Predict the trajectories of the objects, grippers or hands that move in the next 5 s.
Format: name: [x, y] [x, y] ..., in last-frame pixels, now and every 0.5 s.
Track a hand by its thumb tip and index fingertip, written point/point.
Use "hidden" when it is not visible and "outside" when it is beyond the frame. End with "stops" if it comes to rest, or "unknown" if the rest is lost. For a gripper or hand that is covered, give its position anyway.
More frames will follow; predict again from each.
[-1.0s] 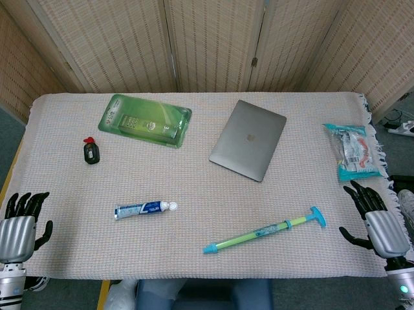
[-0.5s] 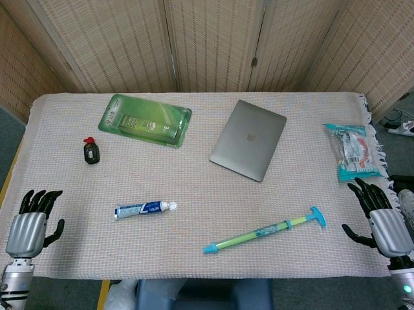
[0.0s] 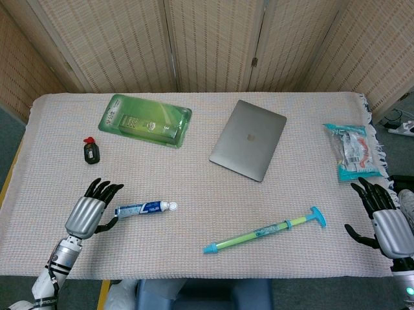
blue and white toothpaste tube: [144, 209] [144, 209] [144, 209] [142, 205] [142, 205] [140, 205] [144, 200] [165, 206] [178, 212] [182, 213] [182, 212]
left hand: [116, 218]/[123, 185] [139, 219]/[151, 186] [140, 218]/[152, 186] [135, 211]/[142, 183] [138, 213]/[145, 195] [137, 211]/[140, 199] [140, 207]/[141, 198] [160, 214]/[162, 203] [171, 220]/[173, 208] [175, 221]/[177, 208] [175, 221]/[178, 208]
right hand: [345, 225]/[351, 184] [345, 225]/[352, 184] [346, 225]/[352, 184] [345, 225]/[351, 184] [347, 225]/[354, 184] [345, 225]/[352, 185] [336, 223]/[338, 182] [283, 213]/[269, 175] [243, 211]/[223, 176] [219, 214]/[195, 178] [212, 212]/[186, 175]

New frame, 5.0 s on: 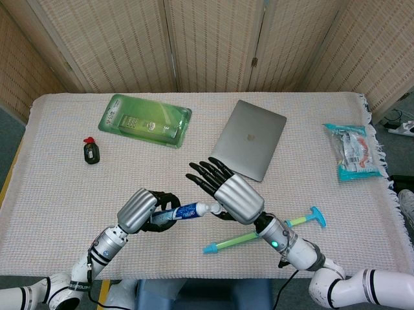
blue and white toothpaste tube: [182, 212] [177, 213] [173, 211] [174, 212] [174, 212] [173, 213] [171, 213] [169, 209] [146, 198] [126, 199] [122, 200]
left hand: [175, 221]/[178, 208] [173, 221]/[177, 208] [170, 218]/[173, 205] [173, 219]/[175, 206] [173, 220]/[176, 207] [173, 220]/[175, 207] [172, 219]/[174, 207] [168, 216]/[171, 203] [140, 207]/[142, 194] [121, 207]/[121, 187] [101, 204]/[99, 174]
right hand: [212, 212]/[186, 175] [208, 209]/[182, 176] [199, 234]/[182, 188] [185, 240]/[167, 191] [176, 242]/[158, 192] [170, 243]/[152, 193] [167, 244]/[149, 194] [175, 238]/[159, 188] [201, 224]/[189, 173] [230, 215]/[223, 167] [272, 211]/[268, 167]

